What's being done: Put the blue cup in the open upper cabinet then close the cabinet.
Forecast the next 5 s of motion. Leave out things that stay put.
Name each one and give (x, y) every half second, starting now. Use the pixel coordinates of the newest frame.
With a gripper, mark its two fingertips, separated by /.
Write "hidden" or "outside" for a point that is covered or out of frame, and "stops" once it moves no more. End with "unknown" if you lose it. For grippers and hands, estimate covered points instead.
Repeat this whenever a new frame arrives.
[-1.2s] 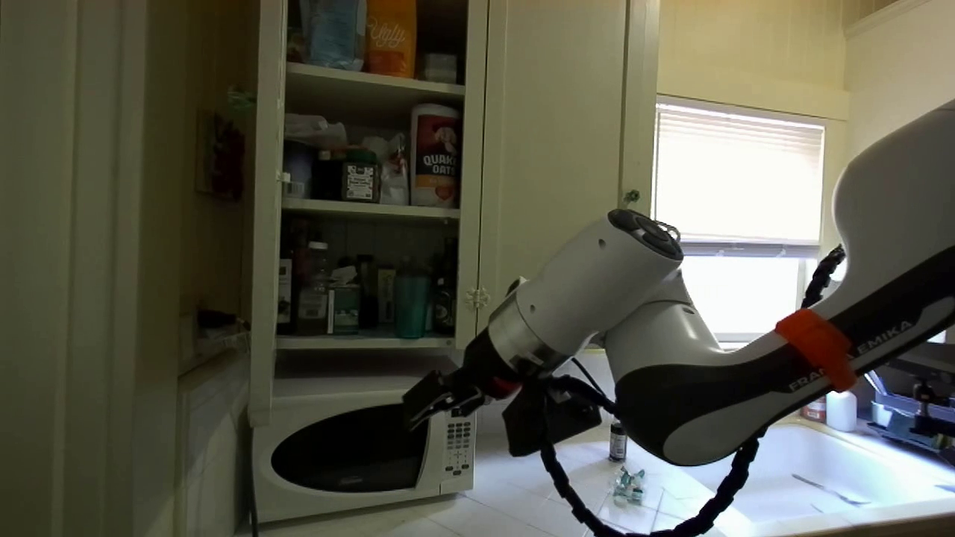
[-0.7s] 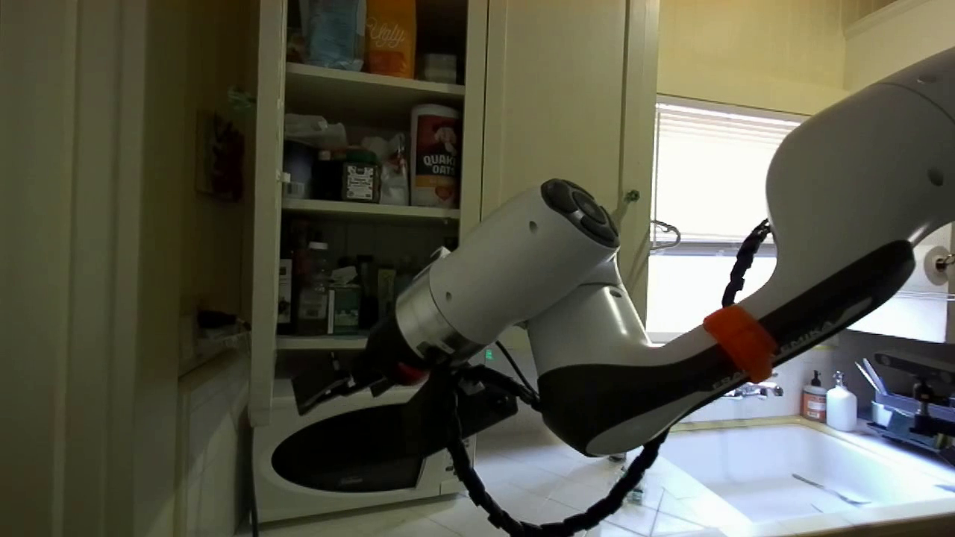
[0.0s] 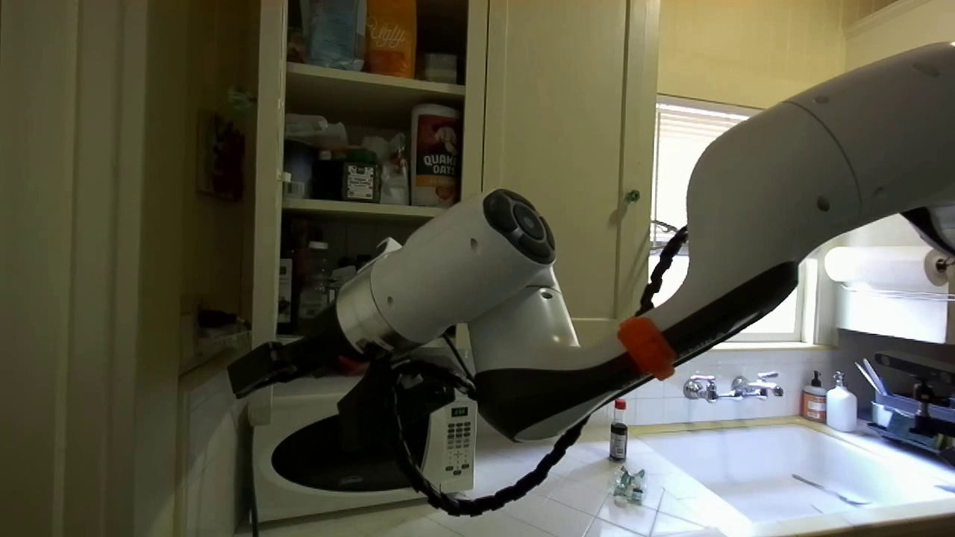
cream cabinet door with green knob: (267, 201) (269, 201) (285, 198) (322, 191) (353, 185) (368, 181) (373, 179) stops
gripper: (312, 368)/(241, 386) (301, 326)/(230, 340) (327, 323)/(256, 331) (399, 328)/(336, 324) (458, 294)/(409, 286) (469, 303)/(425, 295) (470, 303)/(428, 294) (470, 303)/(428, 293) (470, 287)/(431, 277) (469, 273)/(432, 263) (471, 273)/(434, 263)

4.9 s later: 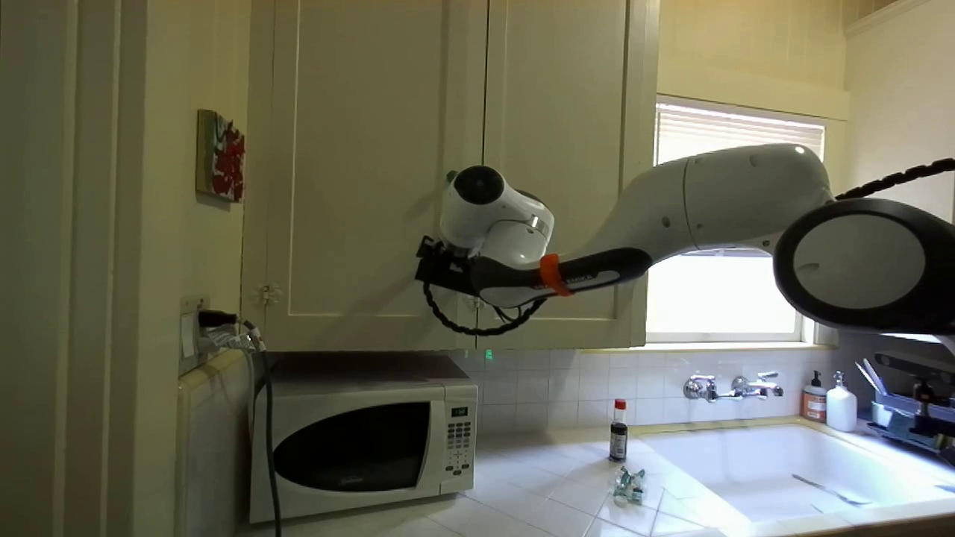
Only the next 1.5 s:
gripper: (469, 274)/(432, 264) (476, 270)/(439, 260) (460, 281)/(422, 270) (451, 326)/(408, 320)

